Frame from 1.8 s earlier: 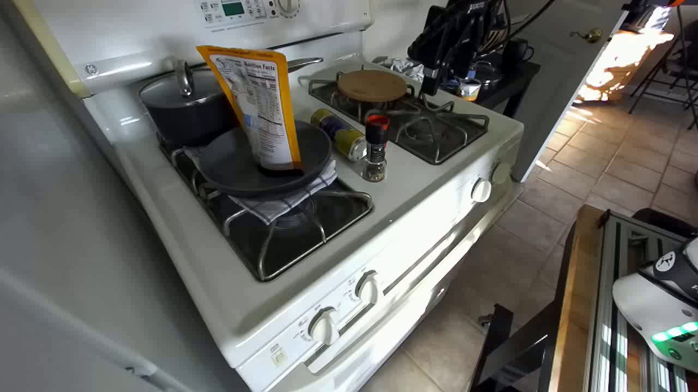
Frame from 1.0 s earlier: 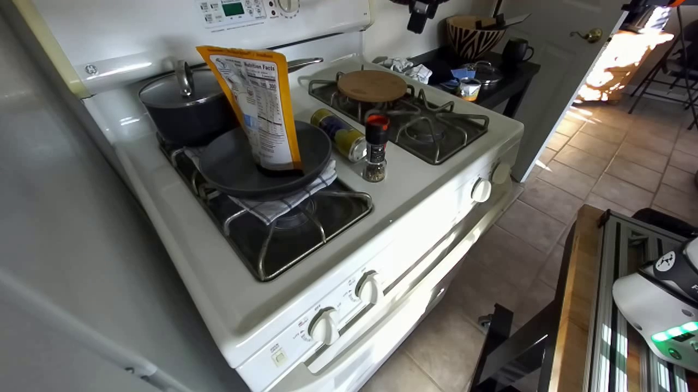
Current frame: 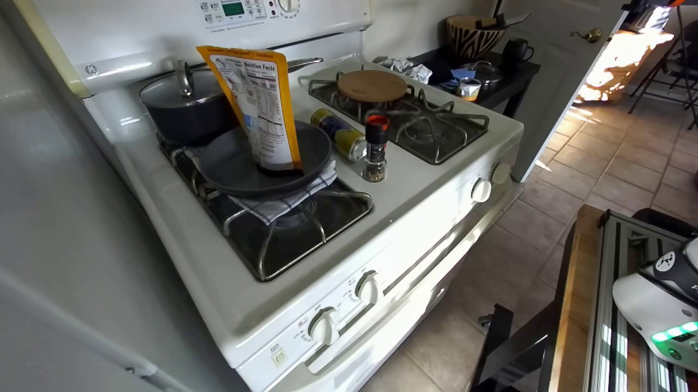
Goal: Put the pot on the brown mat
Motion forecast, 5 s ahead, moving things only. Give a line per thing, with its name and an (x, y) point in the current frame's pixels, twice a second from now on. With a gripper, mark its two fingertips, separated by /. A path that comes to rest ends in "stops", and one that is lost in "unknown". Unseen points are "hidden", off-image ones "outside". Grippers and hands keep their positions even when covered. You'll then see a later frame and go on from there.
gripper: outside outside outside/(314, 3) (291, 34)/(298, 51) (279, 55)/(285, 72) (276, 64)/(282, 80) (274, 77)/(278, 90) (272, 84)/(277, 96) (273, 92)/(274, 96) (273, 93)/(273, 94) (257, 81)/(258, 82)

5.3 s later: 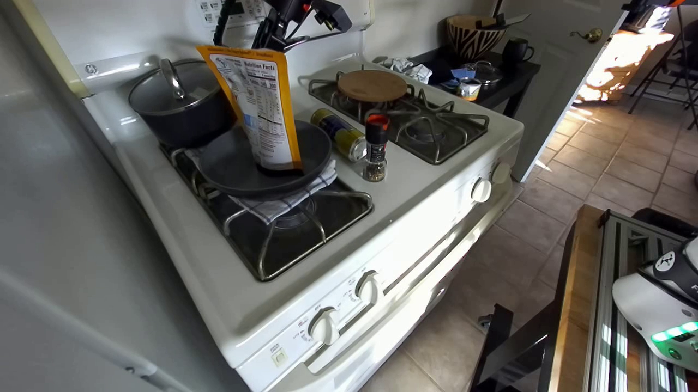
black pot with glass lid: (191, 100) (187, 100) (179, 91) (177, 87) (189, 76) (202, 64) (224, 52) (262, 47) (305, 41) (339, 41) (362, 46)
gripper: (254, 80)/(254, 81) (253, 85)/(254, 86) (247, 80)/(247, 80) (248, 75)/(248, 76) (259, 65)/(259, 66) (278, 53)/(278, 53) (298, 42)/(298, 43) (330, 41)/(330, 42) (367, 36)/(367, 37) (394, 38)/(394, 38) (413, 47)/(413, 47)

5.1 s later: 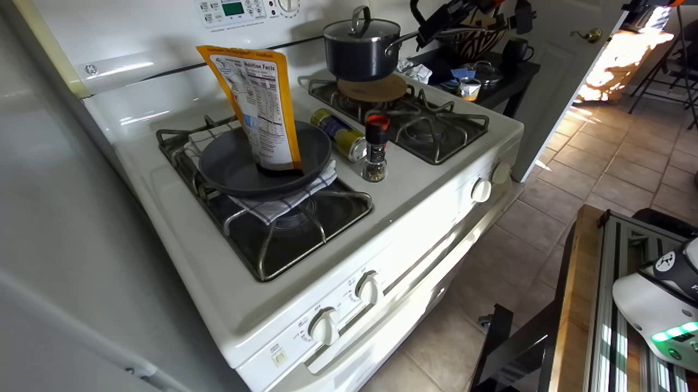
black pot with glass lid: (365, 47) (373, 66) (375, 68) (379, 66) (385, 62) (386, 59) (386, 58) (384, 61) stops
gripper: (415, 48)/(414, 48) (419, 67)/(418, 68) (421, 70)/(420, 70) (424, 68)/(423, 68) (428, 66)/(427, 66) (428, 66)/(427, 67) (428, 63)/(427, 63) (425, 68)/(424, 68) (424, 68)/(423, 68) (422, 69)/(422, 69) (424, 60)/(416, 63)

